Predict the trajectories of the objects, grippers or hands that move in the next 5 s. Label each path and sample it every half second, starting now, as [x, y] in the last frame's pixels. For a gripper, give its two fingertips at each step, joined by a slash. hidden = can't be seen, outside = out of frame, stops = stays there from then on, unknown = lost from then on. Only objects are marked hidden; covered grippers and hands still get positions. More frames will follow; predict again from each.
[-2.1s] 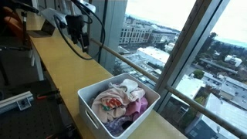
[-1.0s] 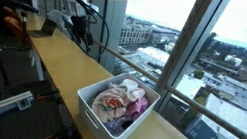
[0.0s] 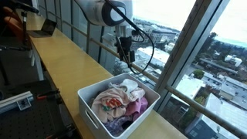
peach printed shirt: [113, 103] [113, 104] [109, 108] [106, 109] [108, 95] [107, 73] [106, 45] [99, 55] [93, 65] [91, 72] [92, 75]
white cloth: [126, 86] [126, 89] [124, 100] [121, 100] [118, 77] [112, 45] [102, 18] [99, 34] [95, 49] [94, 61] [96, 68]
pink garment: [135, 107] [135, 107] [134, 109] [132, 108] [129, 103] [128, 99] stops
purple plaid garment: [117, 122] [117, 122] [118, 124] [117, 123] [115, 118] [114, 115] stops
gripper: [130, 67]/[122, 61] [129, 92]/[122, 84] [120, 110]/[115, 100] [116, 112]/[112, 104] [117, 88]/[115, 86] [120, 51]/[119, 50] [106, 20]/[105, 20] [98, 35]/[97, 35] [97, 53]/[96, 52] [103, 52]/[99, 49] [125, 52]/[118, 48]

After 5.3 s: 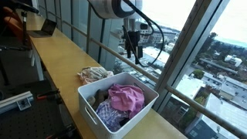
pink garment: [127, 98] [127, 99] [125, 101] [122, 98] [120, 94] [121, 81] [123, 48] [112, 18] [98, 4] [94, 1] [93, 1]
purple plaid garment: [113, 114] [113, 114] [113, 114] [113, 111] [113, 107] [114, 98] [118, 67] [109, 36] [94, 20] [89, 15] [89, 16]
cream towel: hidden hidden hidden hidden hidden [123, 106] [121, 102] stops
dark navy garment: [124, 121] [124, 121] [123, 122] [122, 118] [121, 114] [120, 111] [119, 109] stops
gripper: [137, 64]/[129, 58] [138, 90]/[132, 81] [128, 108]/[122, 98] [123, 105]/[117, 98] [121, 99]/[119, 97] [122, 83]/[121, 82] [128, 50]/[126, 48] [115, 16]/[113, 15] outside outside outside

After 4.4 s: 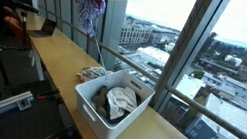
pink garment: [95, 0] [93, 1] [92, 2] [102, 18] [99, 35] [92, 48] [84, 66] [81, 66] stops
purple plaid garment: [89, 15] [89, 16] [88, 17] [98, 33] [95, 48] [89, 60] [81, 74] stops
gripper: outside outside [92, 2]/[90, 1] [105, 20]/[104, 20] [100, 37]/[98, 37] [93, 50]/[92, 49] [90, 56]/[85, 54] [99, 49]/[90, 46] [100, 49]/[92, 46] [116, 58]/[108, 54] [130, 75]/[121, 69]

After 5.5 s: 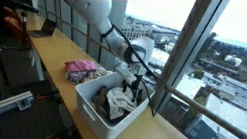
cream towel: [121, 101] [119, 105] [117, 103] [116, 99] [119, 81] [119, 53] [105, 44] [90, 35] [85, 50] [83, 66] [86, 66]
dark navy garment: [119, 109] [119, 110] [117, 108] [117, 104] [118, 91] [118, 71] [104, 62] [90, 52] [85, 58] [82, 67] [81, 68]
gripper: [133, 101]/[124, 92] [126, 118]/[118, 108] [122, 112]/[118, 108] [117, 106]/[117, 106] [121, 83]/[121, 83] [122, 50]/[122, 50] [106, 21]/[106, 21] [91, 29]/[91, 29] [89, 57]/[89, 57] [87, 66]/[84, 65] [106, 56]/[98, 54]

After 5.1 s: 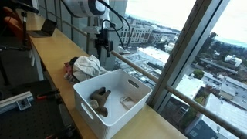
gripper: [108, 57]/[100, 55] [118, 82]/[108, 77] [112, 103]/[103, 94] [108, 109]/[100, 100] [107, 110]/[103, 105] [109, 103]/[109, 103] [122, 83]/[121, 83] [116, 91]/[111, 86] [108, 104]/[100, 95] [104, 107]/[98, 100] [103, 103]/[101, 100]

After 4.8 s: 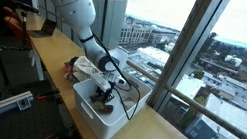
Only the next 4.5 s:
cream towel: [87, 66] [87, 66] [87, 66] [87, 67] [86, 71] stops
brown plush toy: [101, 104] [110, 86] [109, 65] [91, 55] [87, 66] [89, 68] stops
gripper: [103, 105]/[99, 101] [112, 92]/[111, 91] [112, 59]/[111, 59] [89, 55]/[88, 55] [87, 71]/[85, 70] [97, 67]/[90, 64] [116, 70]/[107, 65] [126, 85]/[117, 78] [135, 97]/[125, 90] [135, 101]/[126, 95]

